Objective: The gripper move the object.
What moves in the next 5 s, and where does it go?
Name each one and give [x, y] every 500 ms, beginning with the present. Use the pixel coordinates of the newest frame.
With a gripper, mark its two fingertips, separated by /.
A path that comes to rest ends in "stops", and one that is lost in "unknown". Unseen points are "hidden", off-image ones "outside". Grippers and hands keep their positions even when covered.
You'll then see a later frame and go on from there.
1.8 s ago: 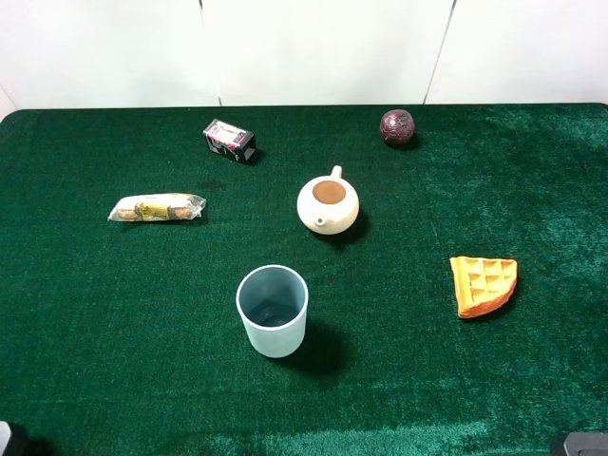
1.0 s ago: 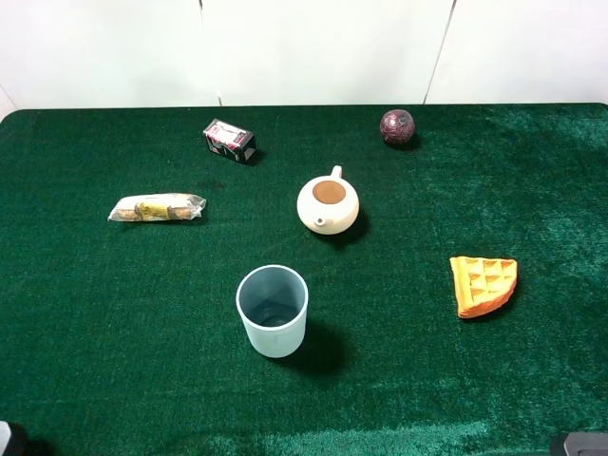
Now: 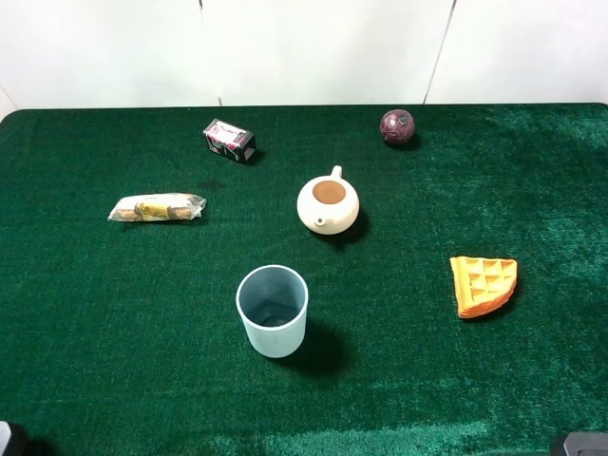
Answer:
black robot gripper: outside outside [478, 240]/[589, 223] [424, 253]/[533, 223] [356, 279]/[454, 235] [313, 288]/[405, 245] [281, 288]/[369, 252] [268, 297]/[350, 266] [263, 309]/[341, 279] [267, 316]/[336, 290] [286, 311]/[322, 298]

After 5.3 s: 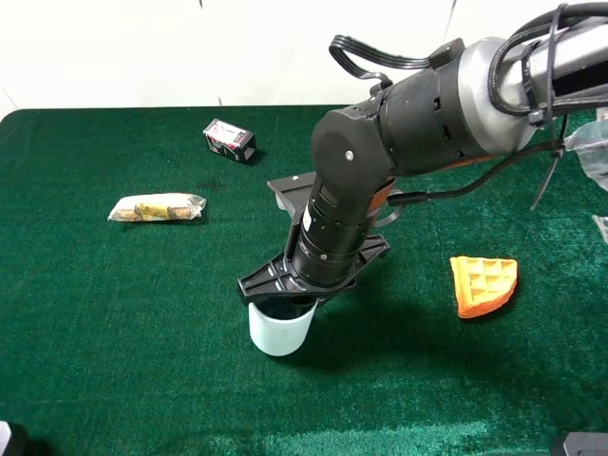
light blue plastic cup: [281, 310] [286, 308] [285, 293] [283, 278] [315, 246] [357, 202] [408, 134] [444, 94] [463, 86] [480, 80] [478, 89]
black robot gripper: [299, 308]/[313, 304] [303, 306]/[311, 303] [303, 290]/[311, 287] [302, 273]/[312, 270] [338, 242]/[348, 241] [381, 198]/[392, 200] [432, 133]/[442, 138] [466, 94]/[476, 99] [482, 86]/[490, 92] [496, 81]/[502, 86] [494, 89]/[500, 94]

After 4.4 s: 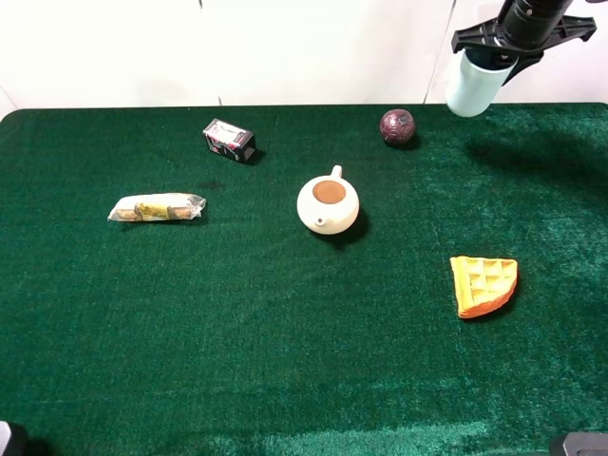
light blue plastic cup: [480, 79] [478, 88] [476, 97] [474, 102] [466, 114] stops
black robot gripper: [496, 80]/[503, 85] [494, 88]/[501, 93] [492, 96]/[499, 101] [490, 101]/[497, 106] [478, 106]/[495, 109] [470, 107]/[500, 109] [471, 93]/[523, 91] [487, 72]/[562, 68] [504, 58]/[588, 52] outside outside

